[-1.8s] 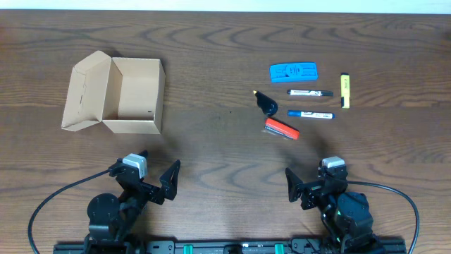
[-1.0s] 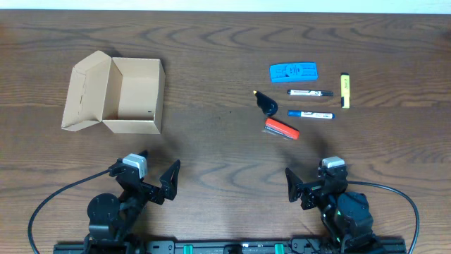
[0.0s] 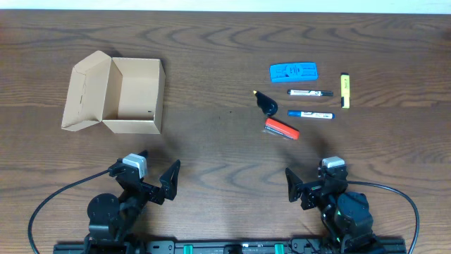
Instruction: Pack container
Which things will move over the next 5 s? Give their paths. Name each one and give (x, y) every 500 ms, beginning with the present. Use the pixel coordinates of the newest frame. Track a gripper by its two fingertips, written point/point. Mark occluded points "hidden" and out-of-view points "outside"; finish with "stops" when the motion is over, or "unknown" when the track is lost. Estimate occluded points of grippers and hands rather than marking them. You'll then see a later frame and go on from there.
open cardboard box: (115, 93) (115, 93) (115, 93) (115, 93) (115, 93) (118, 92) (177, 89) (210, 93) (217, 95) stops
left gripper: (146, 151)/(179, 161) (145, 149)/(178, 159) (134, 123)/(169, 128) (123, 88)/(158, 88) (138, 89)/(166, 90) (156, 96)/(168, 97) (198, 117)/(203, 122) (217, 130)/(218, 137) (217, 127)/(221, 138) (211, 119)/(218, 136) (182, 132)/(195, 151)

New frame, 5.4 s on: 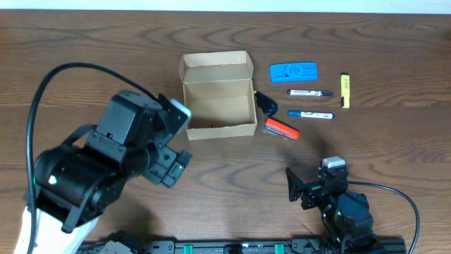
blue whiteboard eraser: (293, 72) (293, 72) (293, 72) (293, 72) (293, 72) (293, 72) (293, 72) (293, 72) (293, 72) (291, 64) (282, 45)
right gripper: (287, 169)/(321, 162) (287, 169)/(321, 162) (283, 170)/(317, 161) (275, 163)/(308, 150) (277, 135)/(304, 119) (288, 101)/(309, 82) (294, 81)/(309, 60) (293, 79)/(304, 54) (291, 82)/(300, 60) (289, 72)/(296, 55) (281, 54)/(289, 36)

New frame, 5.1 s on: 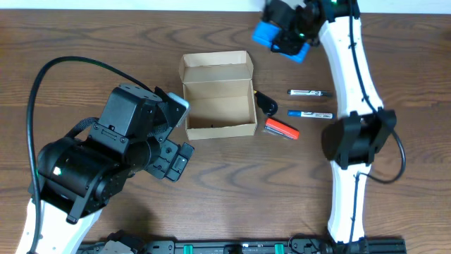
blue whiteboard eraser: (280, 42) (254, 71) (228, 101) (216, 114) (215, 121) stops
right gripper: (279, 51)/(288, 32) (254, 80)/(259, 62) (229, 110)/(230, 91) (219, 122)/(218, 103) (218, 123)/(218, 99) (247, 108)/(252, 82) (275, 107)/(286, 80) (291, 131)/(308, 105) (288, 143)/(302, 120) (282, 142)/(295, 121) (281, 140)/(292, 121)

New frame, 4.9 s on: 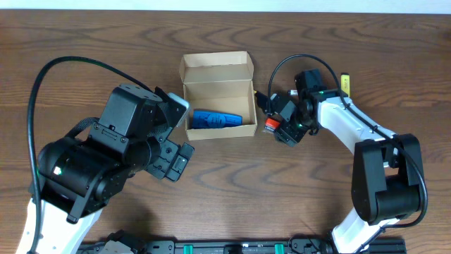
red stapler: (282, 129) (282, 128) (281, 116) (267, 80) (233, 93) (218, 101) (217, 104) stops
right gripper: (280, 140)/(293, 120) (281, 136)/(289, 123) (281, 123)/(288, 112) (268, 88)/(275, 76) (236, 100)/(239, 88) (222, 107)/(223, 95) (221, 111)/(222, 94) (231, 101)/(236, 81) (248, 99)/(257, 80) (265, 108)/(277, 91) (269, 112)/(282, 96)

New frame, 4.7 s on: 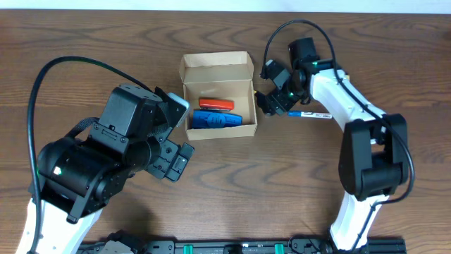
black correction tape dispenser: (266, 104) (265, 104) (264, 104) (264, 104) (264, 104) (264, 104) (264, 104) (266, 104) (269, 83) (236, 86) (208, 106)
right gripper: (271, 111)/(285, 95) (267, 112)/(281, 96) (263, 113)/(276, 97) (261, 113)/(275, 98) (270, 114)/(284, 98) (269, 119)/(283, 103) (263, 118)/(277, 103) (263, 116)/(276, 103) (267, 96)/(280, 83) (237, 98)/(248, 83) (212, 117)/(219, 100)

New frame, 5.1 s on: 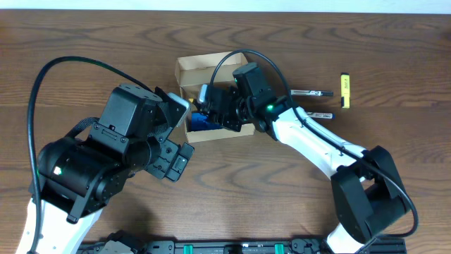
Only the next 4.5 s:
black correction tape dispenser: (206, 109) (208, 116) (212, 121) stops
yellow highlighter: (345, 90) (345, 90) (345, 90) hidden (345, 90) (345, 90) (345, 92) (344, 95) (342, 66) (262, 80)
right gripper: (211, 119)/(217, 103) (214, 128)/(216, 110) (215, 128)/(217, 102) (294, 92)/(312, 72) (340, 83)/(364, 84) (333, 92)/(356, 93) (339, 92)/(350, 94) (339, 94)/(349, 96) (336, 78)/(347, 79) (259, 95)/(270, 93)

